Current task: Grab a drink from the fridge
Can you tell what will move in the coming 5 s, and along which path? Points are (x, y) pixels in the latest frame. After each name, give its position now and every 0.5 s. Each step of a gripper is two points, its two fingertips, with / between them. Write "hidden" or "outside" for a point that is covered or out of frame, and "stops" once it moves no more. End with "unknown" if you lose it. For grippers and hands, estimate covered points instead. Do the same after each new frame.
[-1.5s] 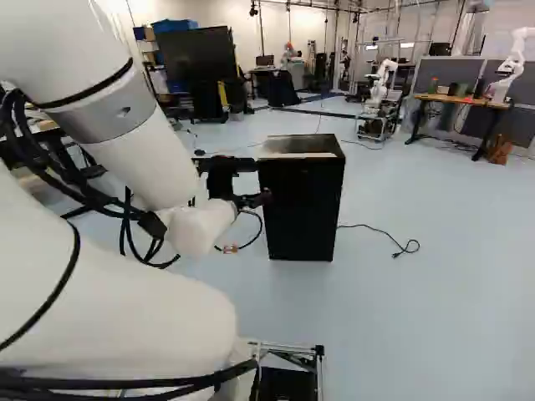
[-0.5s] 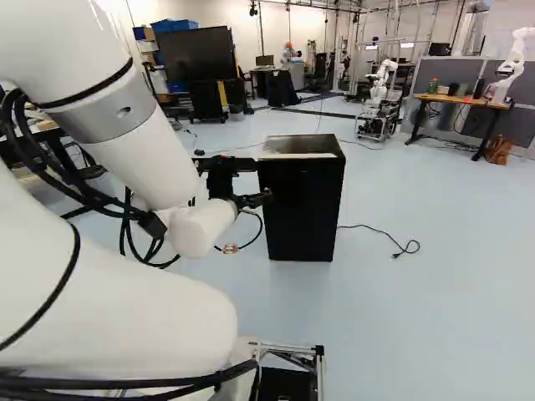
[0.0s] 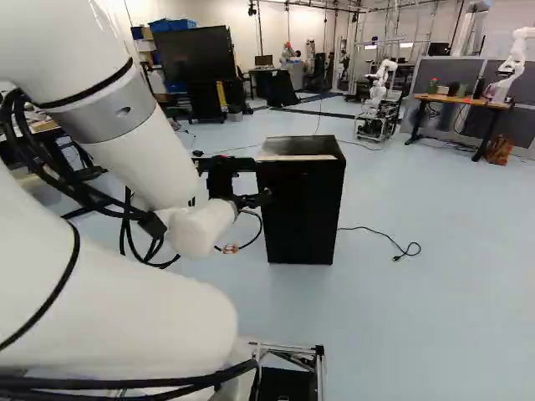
black mini fridge door: (301, 211) (304, 214) (307, 218) (309, 222) (317, 225) stops
black gripper with orange fingertips: (270, 191)/(229, 177) (270, 191)/(229, 177) (270, 191)/(229, 177) (270, 191)/(229, 177) (270, 191)/(229, 177) (269, 190)/(228, 176) (269, 191)/(229, 176) (269, 196)/(233, 183) (268, 199)/(235, 186) (266, 194)/(237, 180) (266, 186)/(239, 173)

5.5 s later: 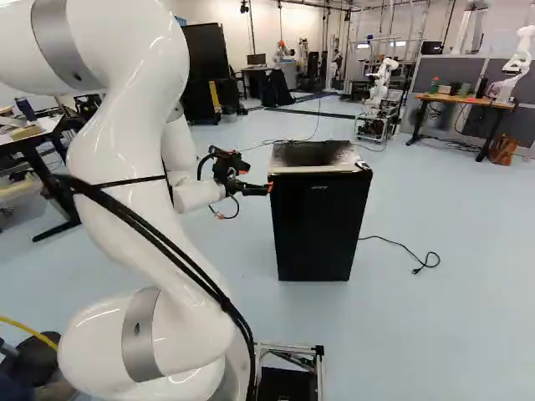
black mini fridge door: (318, 225) (318, 225) (318, 225) (318, 225) (318, 225) (318, 225) (318, 225) (318, 230) (320, 236) (322, 240) (323, 242)
black gripper with orange fingertips: (273, 185)/(247, 171) (280, 191)/(258, 176) (281, 190)/(259, 175) (283, 190)/(262, 175) (286, 190)/(265, 175) (288, 190)/(267, 175) (291, 190)/(270, 175) (293, 195)/(273, 179) (295, 203)/(273, 186) (299, 212)/(276, 195) (308, 222)/(284, 202)

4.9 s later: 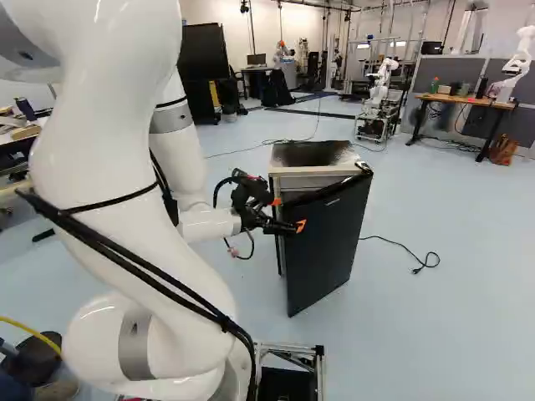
black mini fridge door: (323, 241) (327, 245) (334, 250) (337, 253) (338, 255) (348, 257) (363, 261) (373, 261) (383, 261) (394, 260) (398, 259)
black gripper with orange fingertips: (306, 221)/(282, 200) (318, 230)/(293, 206) (325, 239)/(300, 212) (335, 243)/(311, 213) (352, 253)/(333, 218) (371, 264)/(354, 223) (392, 272)/(375, 226) (412, 272)/(397, 227) (431, 274)/(419, 227) (451, 275)/(441, 227) (464, 277)/(456, 229)

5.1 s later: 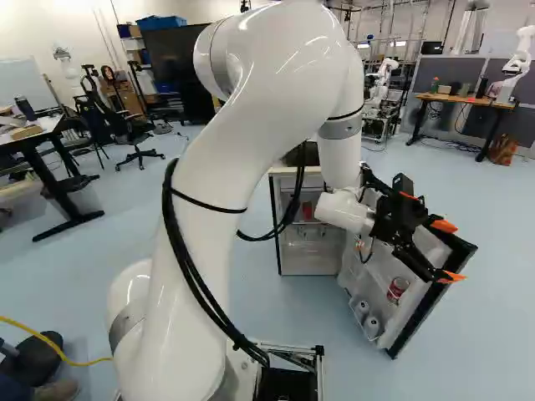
black gripper with orange fingertips: (466, 277)/(458, 230) (460, 274)/(442, 226) (437, 253)/(409, 213) (407, 234)/(372, 203) (374, 215)/(334, 195) (353, 208)/(311, 195) (333, 206)/(293, 196) (328, 208)/(291, 200) (323, 211)/(288, 203) (322, 215)/(290, 207) (323, 217)/(293, 210)

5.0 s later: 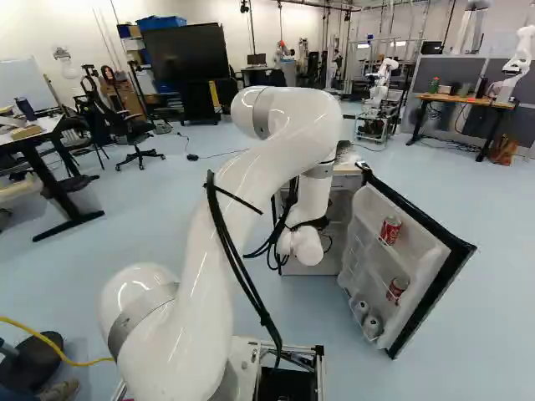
black gripper with orange fingertips: (323, 217)/(293, 210) (323, 218)/(295, 211) (322, 218)/(295, 211) (322, 217)/(296, 210) (322, 215)/(296, 210) (320, 214)/(295, 209) (319, 213)/(296, 208) (317, 212)/(298, 208) (314, 212)/(300, 209) (313, 210)/(302, 207) (313, 206)/(301, 203)

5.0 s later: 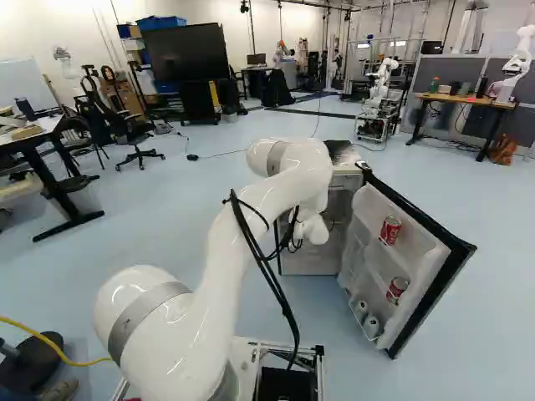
black gripper with orange fingertips: (313, 206)/(301, 203) (312, 202)/(299, 200) (311, 200)/(298, 197) (309, 198)/(295, 195) (307, 195)/(293, 193) (307, 191)/(291, 189) (306, 185)/(290, 183) (306, 179)/(289, 176) (305, 171)/(288, 169) (305, 162)/(287, 160) (300, 155)/(283, 152)

